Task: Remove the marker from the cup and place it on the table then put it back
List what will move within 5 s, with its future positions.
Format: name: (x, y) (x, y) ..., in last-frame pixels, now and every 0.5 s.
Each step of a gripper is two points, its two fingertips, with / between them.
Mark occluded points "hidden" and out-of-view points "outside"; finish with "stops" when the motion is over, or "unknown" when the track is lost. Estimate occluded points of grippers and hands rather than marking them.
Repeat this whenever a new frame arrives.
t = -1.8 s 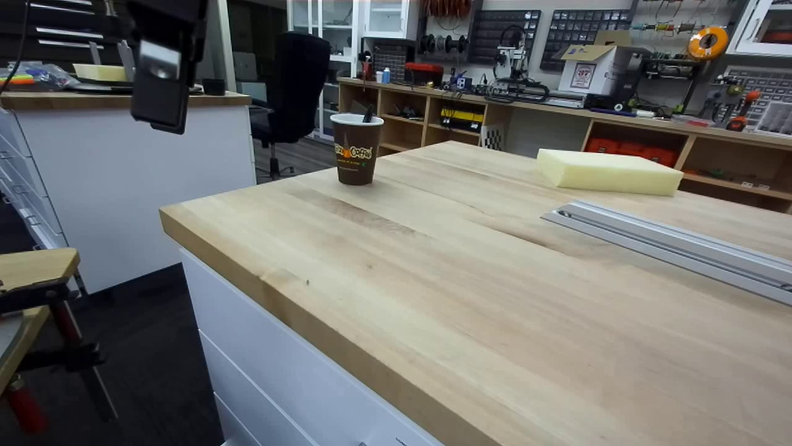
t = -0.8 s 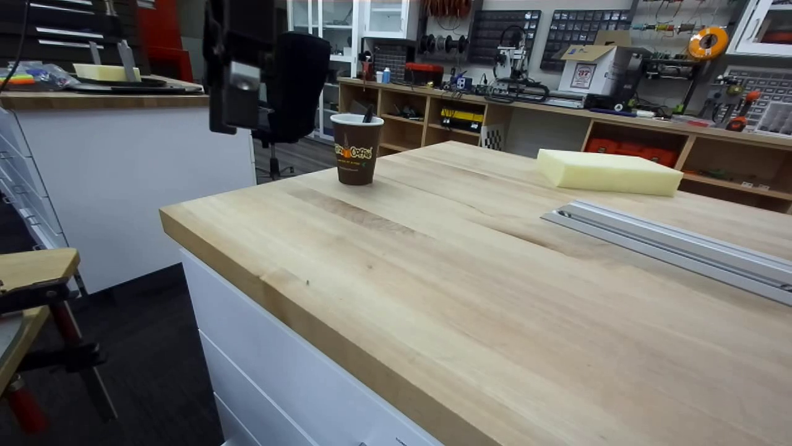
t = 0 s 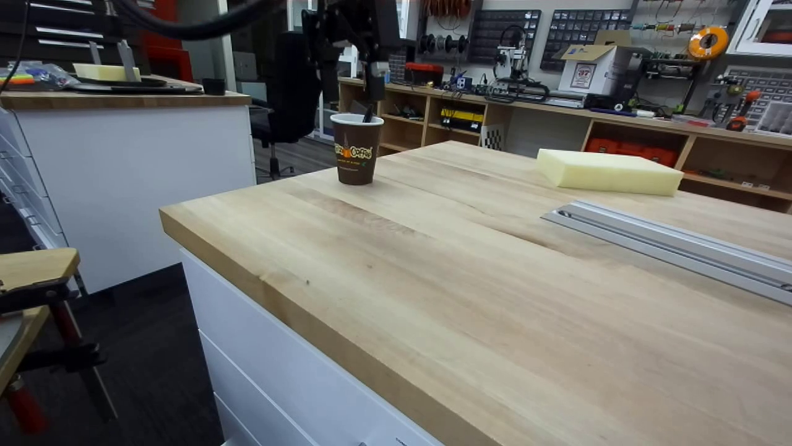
gripper: (375, 101)/(333, 102) (376, 107)/(336, 101) (370, 102)/(329, 95) (365, 110)/(330, 105) (358, 116)/(343, 114) (367, 113)/(345, 110) (387, 107)/(344, 104) (398, 110)/(353, 109) (393, 123)/(366, 122) (387, 122)/(379, 122) (388, 115)/(387, 115)

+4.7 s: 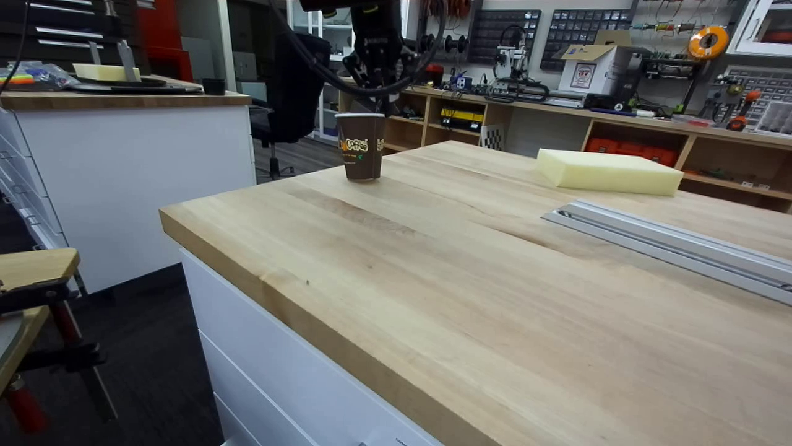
gray marker with black cap: (370, 136) (374, 136) (376, 137) (379, 137) (379, 135) (377, 124) (386, 99) (413, 90) (448, 122) (455, 203) (455, 224)
gripper: (389, 117)/(383, 117) (391, 116)/(384, 116) (394, 116)/(381, 116) (390, 116)/(384, 116) (389, 116)/(383, 116) (386, 105)/(380, 105) (395, 68)/(389, 69) (430, 44)/(424, 46) (475, 71)/(468, 74) (482, 88)/(468, 96) (497, 79)/(460, 100)

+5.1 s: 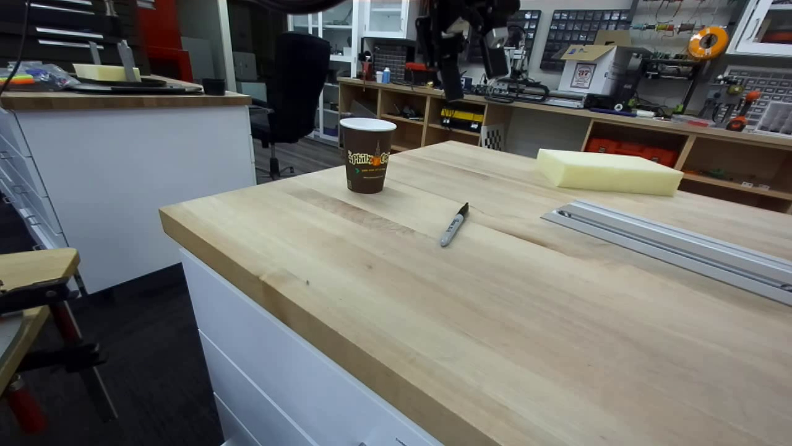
gripper: (498, 77)/(458, 99) (493, 89)/(442, 108) (487, 116)/(426, 122) (456, 137)/(401, 130) (433, 171)/(375, 160) (429, 189)/(368, 176) (427, 224)/(366, 206) (452, 220)/(387, 206) (470, 231)/(406, 218) (452, 245)/(420, 238) (443, 241)/(434, 239)

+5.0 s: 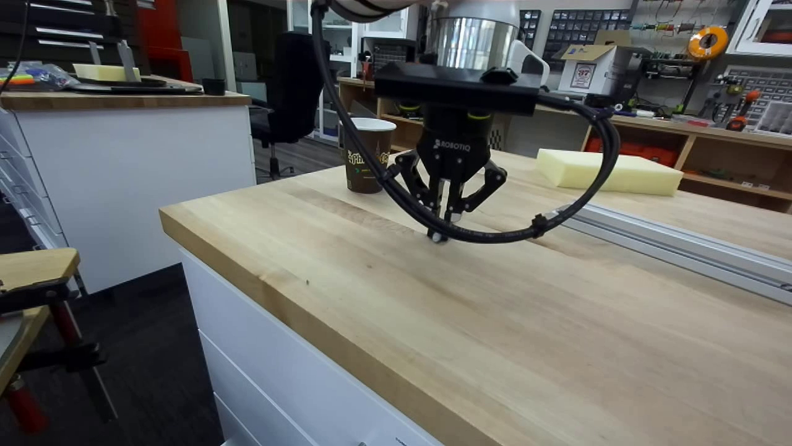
gray marker with black cap: (444, 222) (451, 197) (445, 161) (437, 124) (427, 90) (400, 87) (376, 85) (361, 86) (352, 90) (350, 101) (350, 112)
gripper: (443, 241)/(434, 239) (452, 216)/(443, 214) (463, 165)/(454, 165) (454, 115)/(445, 115) (431, 97)/(422, 96) (403, 89)/(393, 88) (373, 87)/(364, 85) (359, 85)/(350, 83) (349, 87)/(340, 85) (347, 100)/(338, 98) (345, 107)/(337, 106)

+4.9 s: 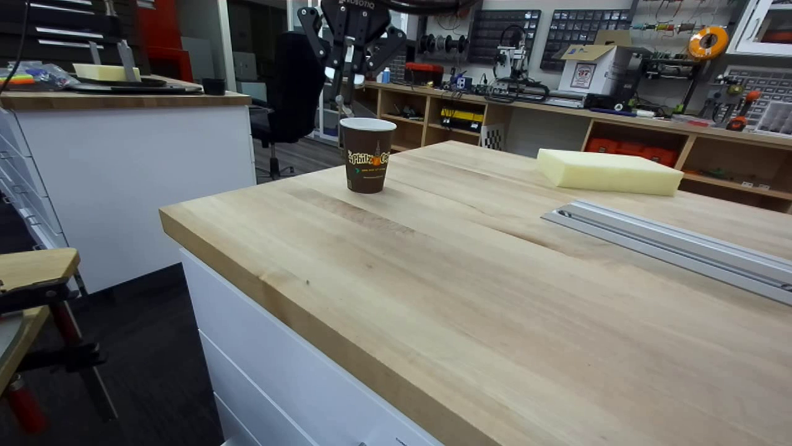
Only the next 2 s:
gray marker with black cap: (349, 111) (358, 119) (365, 139) (362, 143) (360, 146)
gripper: (345, 107)/(336, 105) (352, 110)/(343, 108) (367, 113)/(345, 110) (394, 102)/(340, 97) (415, 87)/(354, 86)

